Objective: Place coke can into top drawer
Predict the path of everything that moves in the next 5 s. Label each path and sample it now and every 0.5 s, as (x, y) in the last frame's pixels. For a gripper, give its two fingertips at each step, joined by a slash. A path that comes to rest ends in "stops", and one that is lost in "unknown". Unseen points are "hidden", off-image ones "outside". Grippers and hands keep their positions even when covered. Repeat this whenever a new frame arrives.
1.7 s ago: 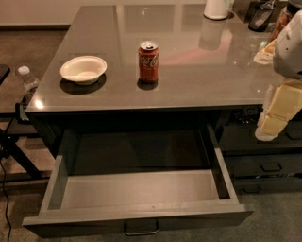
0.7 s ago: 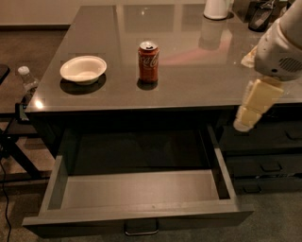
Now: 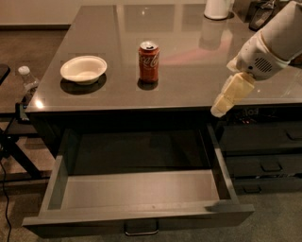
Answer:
robot gripper with yellow fingers: (217, 112)/(229, 66) (216, 113)/(228, 67) (205, 105)/(222, 65) (194, 96)/(215, 63) (189, 93)/(211, 62) (177, 87)/(199, 59) (165, 82)/(188, 56) (157, 79)/(179, 54) (149, 76)/(171, 52) (147, 75)/(168, 53) (145, 75)/(166, 53)

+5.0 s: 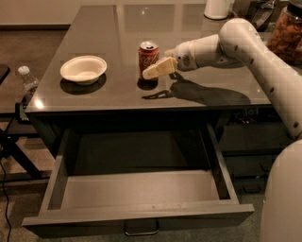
red Coke can: (149, 62) (149, 62) (148, 62) (147, 62) (146, 61) (146, 63) (146, 64) (147, 65) (150, 70) (155, 80) (161, 93)
robot gripper with yellow fingers: (145, 75)/(166, 53) (138, 71)/(157, 48) (136, 69)/(152, 47) (135, 67)/(148, 49) (135, 65)/(143, 51) (136, 66)/(144, 52) (136, 67)/(144, 53) (137, 68)/(145, 54) (140, 72)/(148, 59) (145, 82)/(152, 68) (150, 95)/(157, 81)

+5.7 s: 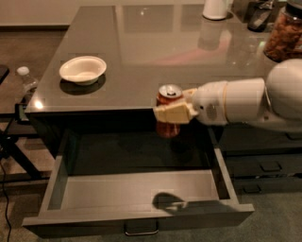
red Coke can: (169, 111) (168, 137) (168, 147) (165, 153) (162, 161) (161, 162) (159, 162) (157, 162) (155, 163) (144, 166) (138, 165)
robot gripper with yellow fingers: (156, 113)/(164, 98) (155, 139)/(163, 124) (155, 149)/(162, 134) (152, 155)/(159, 140) (150, 163)/(157, 149) (149, 164)/(156, 151) (147, 164)/(154, 151) (146, 164)/(152, 151) (144, 165)/(151, 152) (132, 169)/(139, 156) (127, 168)/(134, 155)

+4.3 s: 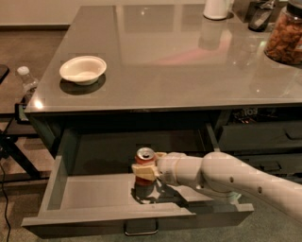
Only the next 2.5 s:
red Coke can: (145, 167) (140, 165) stops
robot gripper with yellow fingers: (134, 169)/(141, 156) (129, 168)/(136, 155) (127, 168)/(134, 155) stops

